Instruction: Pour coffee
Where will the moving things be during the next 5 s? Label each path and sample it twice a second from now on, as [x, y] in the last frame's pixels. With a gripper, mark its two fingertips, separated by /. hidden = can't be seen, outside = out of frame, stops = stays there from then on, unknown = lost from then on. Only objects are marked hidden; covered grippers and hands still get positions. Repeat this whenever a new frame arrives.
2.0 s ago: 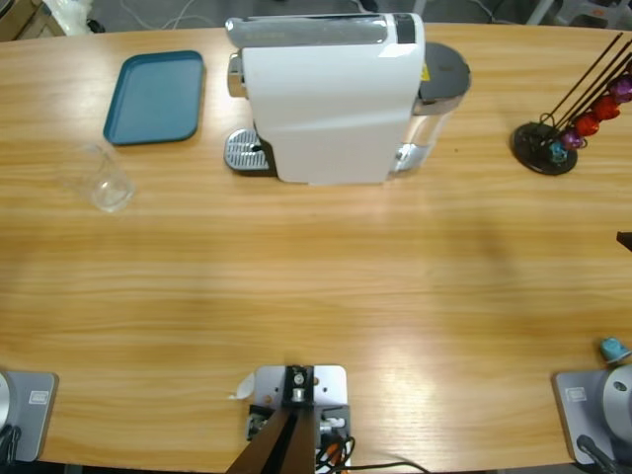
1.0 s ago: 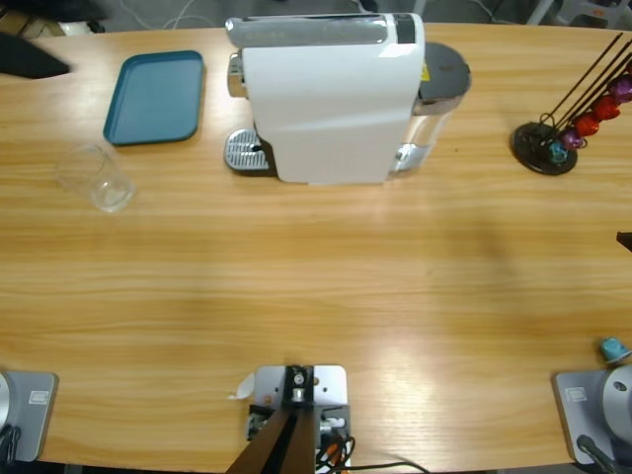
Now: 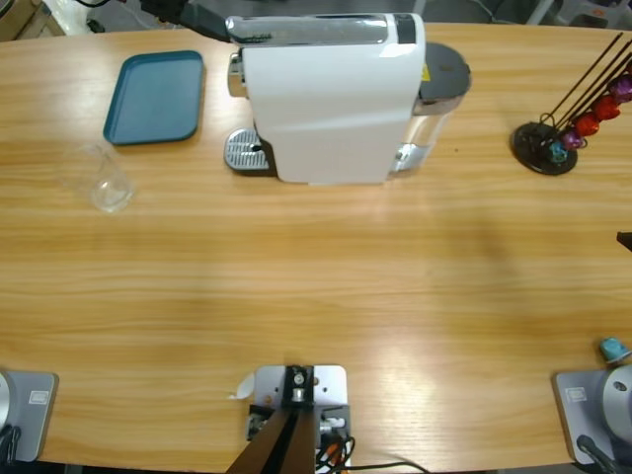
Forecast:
silver coffee machine lever: [306, 30] [307, 23] [365, 11] [379, 8] stops
left gripper: [242, 39]/[238, 35] [246, 21]/[242, 16] outside [188, 127]/[133, 93] [152, 197]/[100, 150] [157, 207]/[106, 161] [162, 211]/[111, 165] [167, 220]/[117, 173] [177, 228]/[126, 180] [177, 235]/[127, 186] [177, 238]/[128, 189]
right gripper: [616, 236]/[630, 188] [616, 236]/[630, 188] [617, 235]/[630, 188] outside outside [618, 75]/[630, 51] [620, 73]/[630, 49] [626, 71]/[630, 49] stops

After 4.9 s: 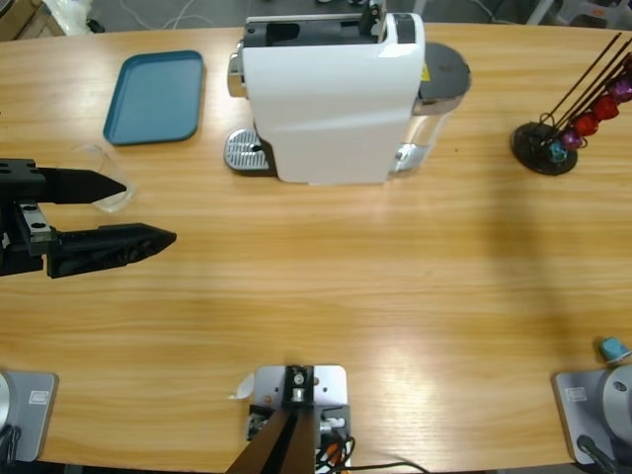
orange coffee capsule: hidden hidden hidden hidden hidden hidden [615, 29] [510, 39] [287, 22] [204, 11] [235, 18]
left gripper: [177, 237]/[127, 189] [178, 240]/[128, 192] [179, 244]/[129, 196] [179, 250]/[130, 200] [179, 255]/[130, 205] [177, 257]/[130, 208] [166, 261]/[120, 204] [104, 274]/[62, 205] [61, 280]/[22, 207] stops
right gripper: [624, 67]/[630, 53] [624, 67]/[630, 53] [625, 67]/[630, 53] [626, 66]/[630, 52] [629, 64]/[630, 50] outside [605, 53]/[630, 30] [500, 68]/[531, 34] [289, 43]/[311, 16] [212, 25]/[226, 6] [241, 32]/[253, 12]

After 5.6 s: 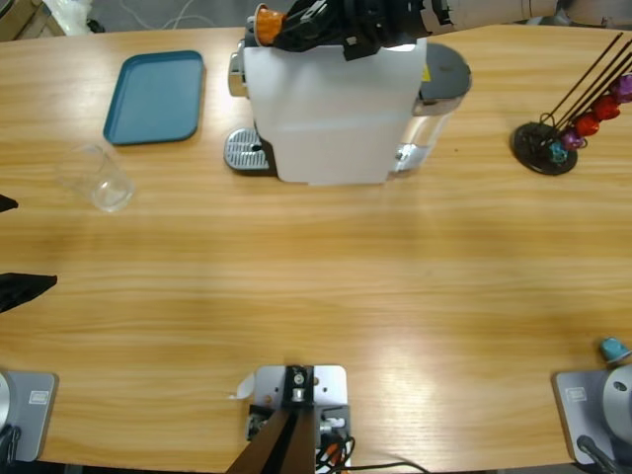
silver coffee machine lever: hidden hidden hidden [379, 8] [379, 8] [347, 9] [307, 14] [306, 29] stops
left gripper: [57, 278]/[19, 204] [61, 282]/[22, 209] [62, 281]/[23, 208] [60, 274]/[22, 201] [8, 209]/[1, 165] outside outside outside [28, 164]/[6, 147] [89, 173]/[53, 169] [128, 165]/[92, 166]
right gripper: [274, 41]/[284, 20] [277, 39]/[287, 18] [264, 50]/[298, 12] [381, 58]/[444, 10] outside outside [247, 8]/[257, 2] [236, 27]/[245, 19] outside [463, 172]/[518, 107] [464, 210]/[513, 149]

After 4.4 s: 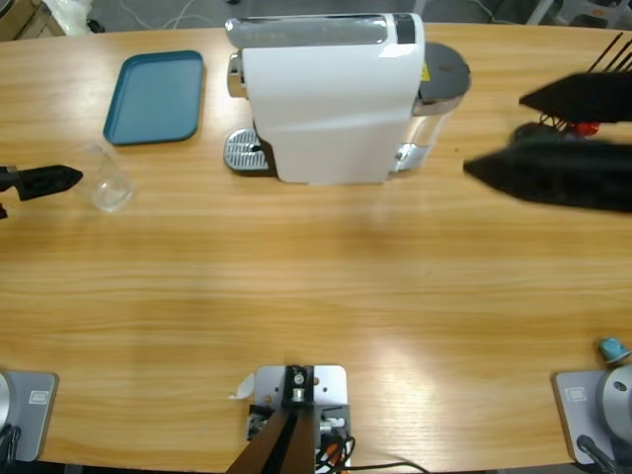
clear glass cup: [97, 179] [100, 178] [107, 178] [150, 93] [211, 126] [227, 127] [234, 125] [235, 122] [236, 122] [237, 129] [233, 128]
left gripper: [83, 175]/[47, 170] [127, 165]/[91, 166] [133, 169]/[97, 168] [176, 98]/[141, 61] [234, 136]/[211, 99] [250, 136]/[229, 98] [257, 134]/[238, 96] [258, 131]/[241, 94] [260, 133]/[242, 98] [262, 149]/[239, 113] [251, 152]/[224, 113]
right gripper: [463, 167]/[519, 101] [461, 206]/[512, 145] [481, 235]/[525, 176] [500, 234]/[541, 179] [508, 208]/[549, 165] stops

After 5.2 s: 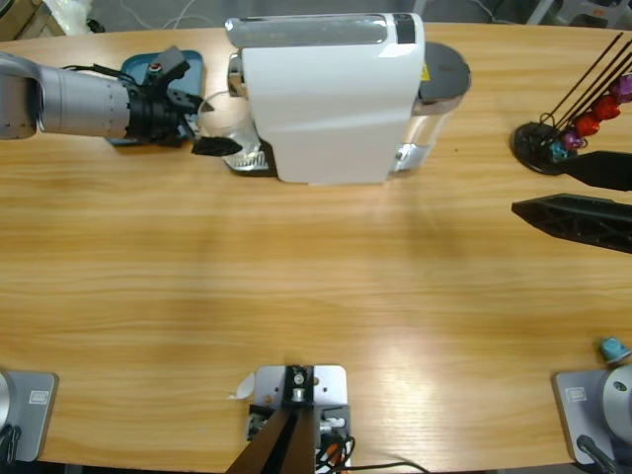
left gripper: [242, 148]/[214, 109] [248, 153]/[222, 114] [245, 151]/[218, 110] [204, 176]/[177, 131] [120, 251]/[89, 202] [117, 246]/[83, 203] [119, 248]/[85, 204] [121, 249]/[87, 206] [122, 250]/[89, 206] [122, 250]/[89, 206] [136, 220]/[101, 177]
right gripper: [512, 206]/[553, 165] [515, 206]/[556, 164] [526, 208]/[566, 165] [528, 208]/[568, 165] outside outside outside [405, 3]/[410, 1] [400, 8]/[405, 5] [398, 15]/[403, 12] outside

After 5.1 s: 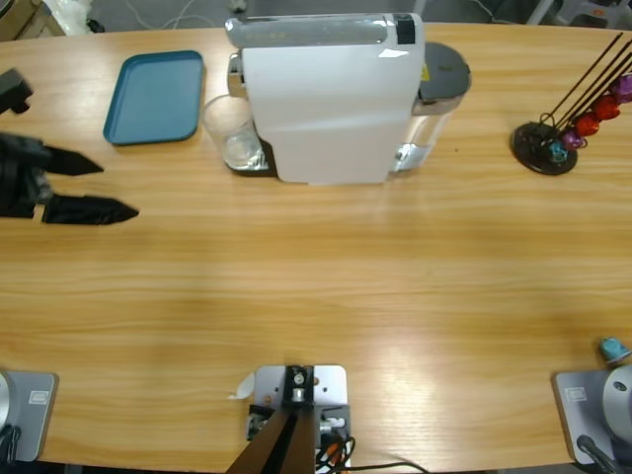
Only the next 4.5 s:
left gripper: [139, 212]/[105, 170] [156, 177]/[120, 133] [164, 155]/[128, 111] [163, 156]/[127, 110] [161, 155]/[126, 109] [163, 154]/[128, 105] [165, 154]/[131, 100] [165, 155]/[133, 100] [162, 157]/[131, 102] [165, 152]/[132, 96]
right gripper: outside outside [517, 134]/[581, 99] [531, 162]/[594, 125] [534, 164]/[597, 128] [536, 165]/[598, 128] stops

